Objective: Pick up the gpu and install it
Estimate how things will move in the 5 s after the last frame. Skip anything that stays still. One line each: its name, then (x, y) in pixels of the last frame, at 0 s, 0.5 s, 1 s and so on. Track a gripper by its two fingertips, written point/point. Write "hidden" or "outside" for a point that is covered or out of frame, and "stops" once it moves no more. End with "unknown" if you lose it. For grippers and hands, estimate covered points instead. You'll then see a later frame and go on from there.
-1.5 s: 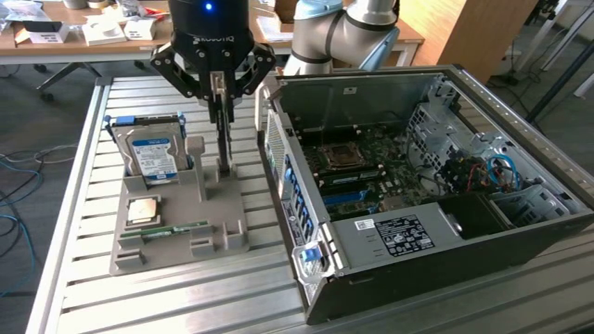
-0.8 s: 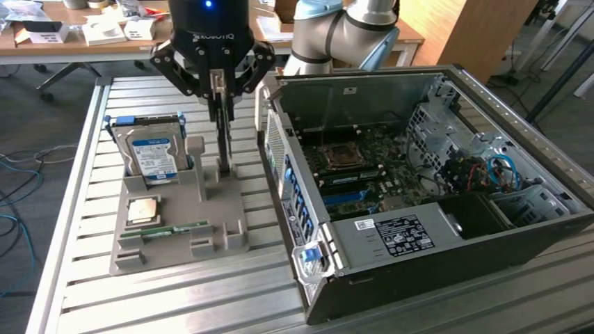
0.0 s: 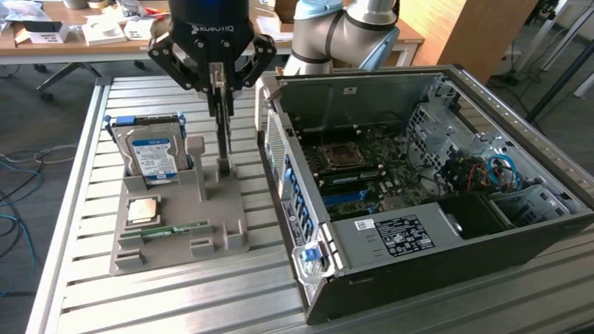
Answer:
graphics card with black fan: (222, 111) (222, 109) (222, 108) (223, 106) (227, 105) (232, 104) (239, 104) (245, 103) (252, 103) (260, 102) (267, 102)
gripper: (228, 112)/(214, 113) (228, 109)/(214, 109) (228, 108)/(214, 109) (229, 108)/(215, 109) (232, 108)/(218, 109) (236, 108)/(222, 108) (241, 107)/(228, 108) (248, 107)/(235, 107) (255, 106)/(242, 106) (262, 105)/(249, 106) (270, 104)/(257, 105)

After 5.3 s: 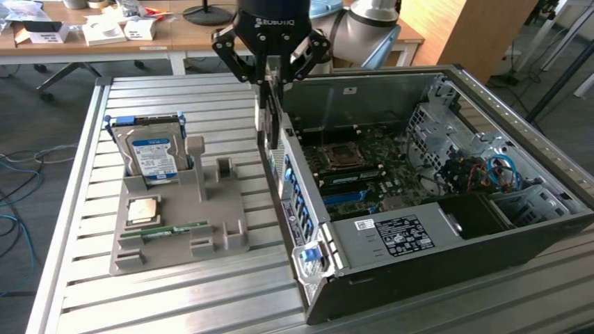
graphics card with black fan: (272, 101) (280, 100) (290, 100) (299, 99) (307, 98) (316, 98) (324, 97) (332, 96) (340, 96) (351, 95) (357, 94)
gripper: (274, 104)/(262, 105) (282, 103)/(269, 104) (289, 103)/(277, 103) (298, 102)/(285, 102) (306, 101)/(294, 101) (315, 100)/(303, 101) (323, 99)/(311, 100) (331, 99)/(320, 99) (340, 98)/(329, 98) (349, 97)/(338, 97) (358, 96)/(347, 97)

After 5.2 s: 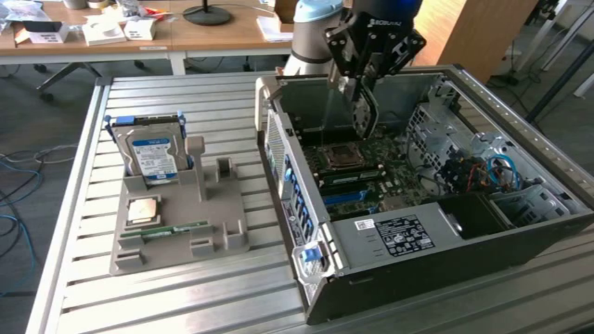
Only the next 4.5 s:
graphics card with black fan: (360, 94) (369, 92) (379, 90) (388, 89) (395, 88) (404, 87) (410, 86) (418, 84) (423, 83) (425, 83)
gripper: (362, 96)/(351, 96) (370, 95)/(359, 96) (380, 94)/(370, 95) (390, 94)/(380, 94) (399, 93)/(389, 93) (408, 92)/(398, 92) (415, 91)/(405, 92) (423, 91)/(413, 91) (431, 90)/(421, 90) (435, 90)/(426, 90)

